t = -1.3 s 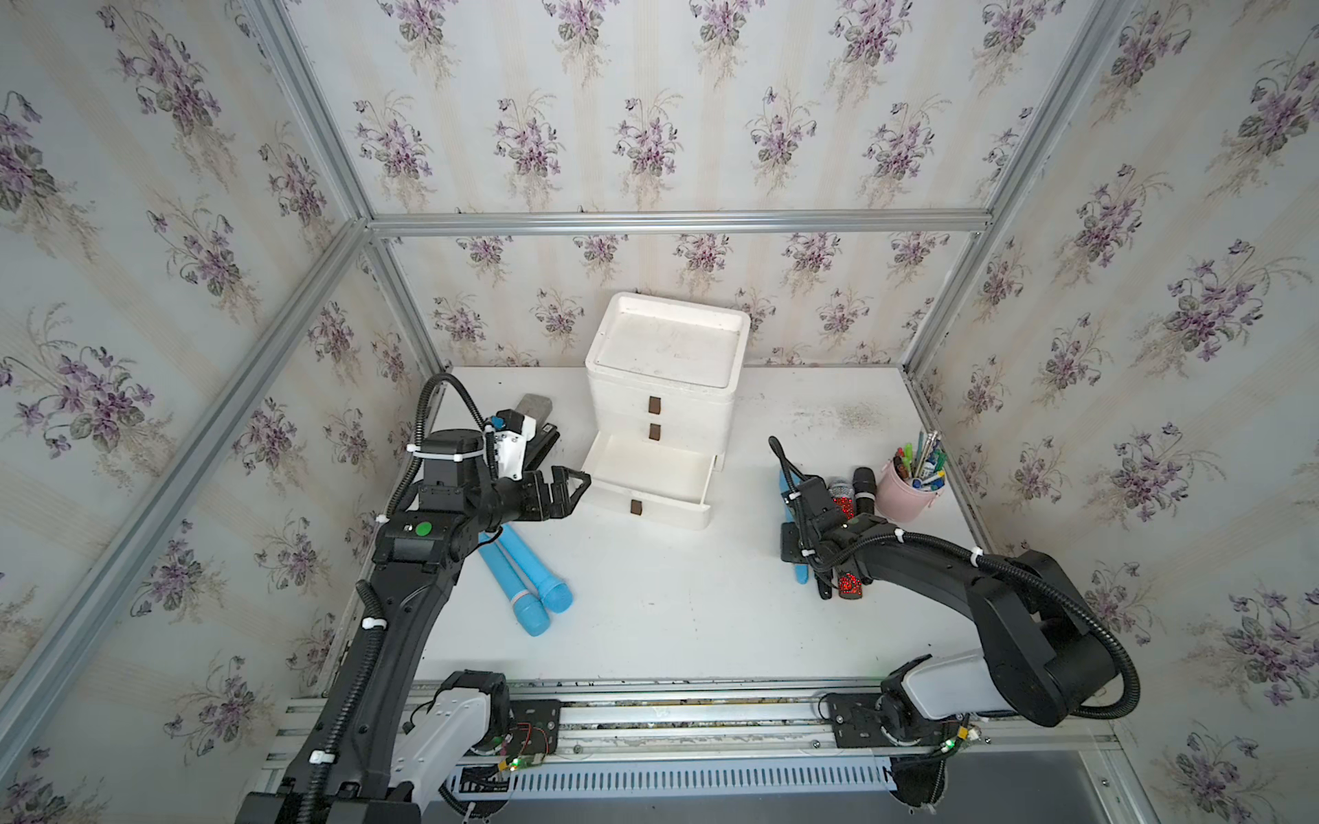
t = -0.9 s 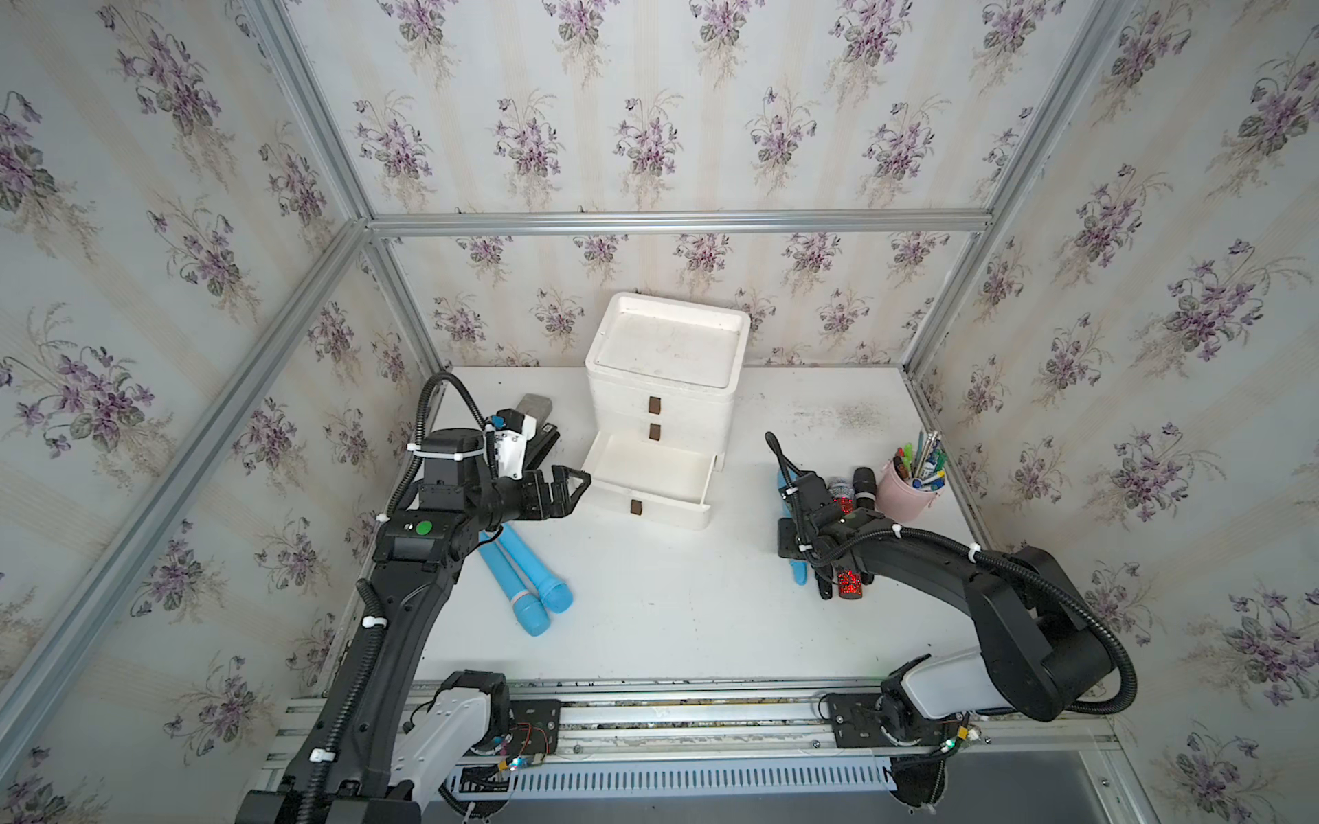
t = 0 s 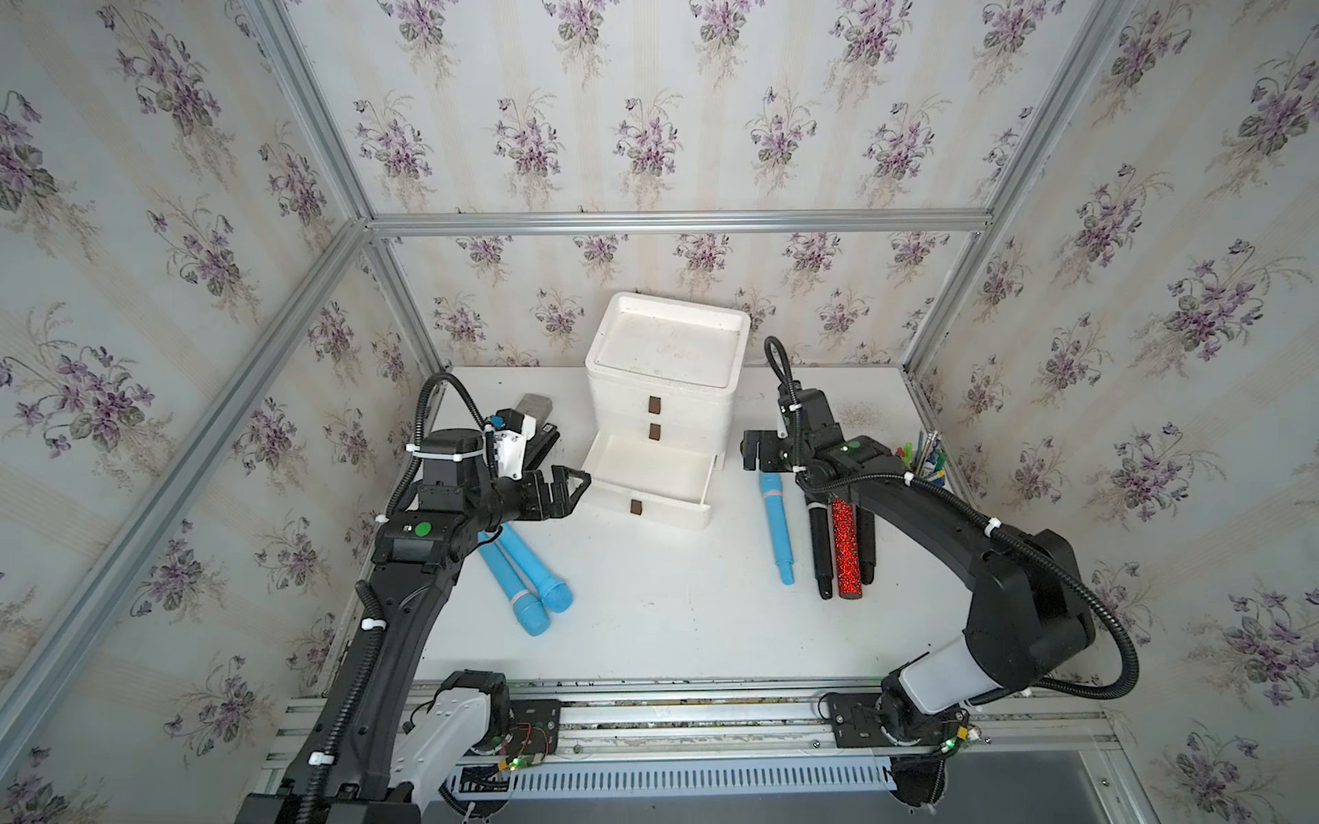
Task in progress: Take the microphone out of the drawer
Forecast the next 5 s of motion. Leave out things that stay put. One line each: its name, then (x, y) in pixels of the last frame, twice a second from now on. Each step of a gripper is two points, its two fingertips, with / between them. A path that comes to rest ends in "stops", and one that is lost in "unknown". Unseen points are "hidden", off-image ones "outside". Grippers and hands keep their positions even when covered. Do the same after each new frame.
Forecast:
blue microphone: (777, 523) (765, 523) (754, 523) (745, 524) stops
white drawer with brown handle: (649, 478) (649, 478) (649, 478) (649, 478) (649, 478) (646, 476) (645, 464) (647, 457) (649, 451) stops
robot's left gripper: (545, 480)/(589, 478) (552, 486)/(596, 485) (586, 510)/(633, 514) (588, 526)/(636, 528) (602, 514)/(647, 518) (613, 509)/(657, 515) (616, 492)/(660, 499) (620, 479)/(664, 487) (619, 477)/(663, 479) (625, 471)/(668, 464) (624, 472)/(667, 466)
robot's right gripper: (745, 445)/(794, 445) (754, 367)/(797, 371) (734, 303)/(768, 307) (720, 309)/(744, 315) (710, 328)/(731, 333) (701, 336)/(723, 340) stops

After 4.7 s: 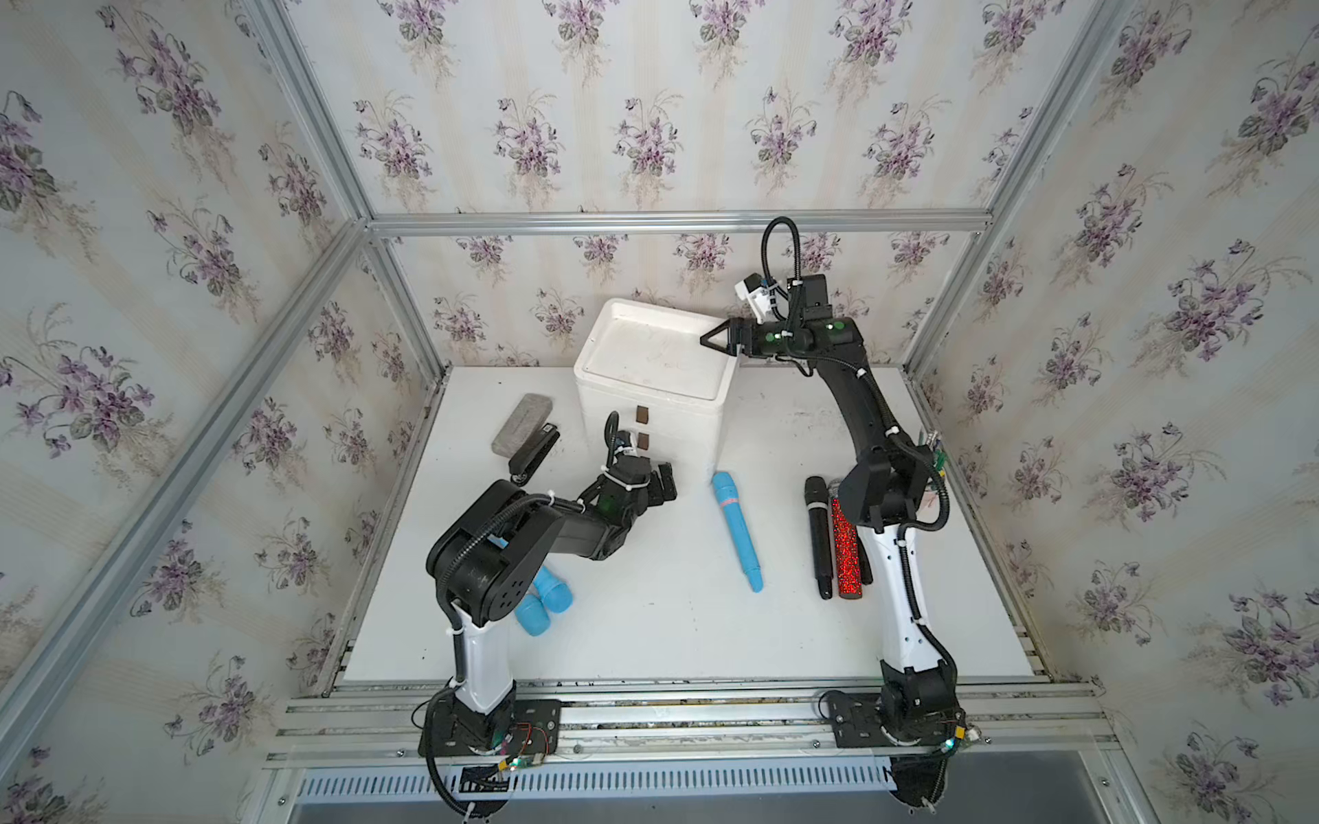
blue microphone: (738, 529) (738, 529) (738, 529) (748, 528) (758, 526) (772, 525) (787, 525) (798, 525) stops
white drawer cabinet: (655, 391) (655, 391) (655, 391) (667, 389) (678, 386) stops
robot's left gripper: (626, 473)/(670, 467) (619, 480)/(663, 473) (591, 484)/(639, 478) (535, 476)/(588, 462) (498, 486)/(548, 463) (501, 492)/(550, 469) (492, 485)/(541, 461) (447, 477)/(504, 452) (463, 486)/(518, 466) (476, 492)/(530, 479) (493, 477)/(545, 472)
robot's right gripper: (701, 341)/(722, 344) (703, 342)/(726, 346) (727, 327)/(752, 332) (739, 327)/(774, 331) (756, 325)/(795, 327) (751, 317)/(781, 315) (803, 349)/(839, 353) (809, 410)/(851, 409) (810, 471)/(856, 466) stops

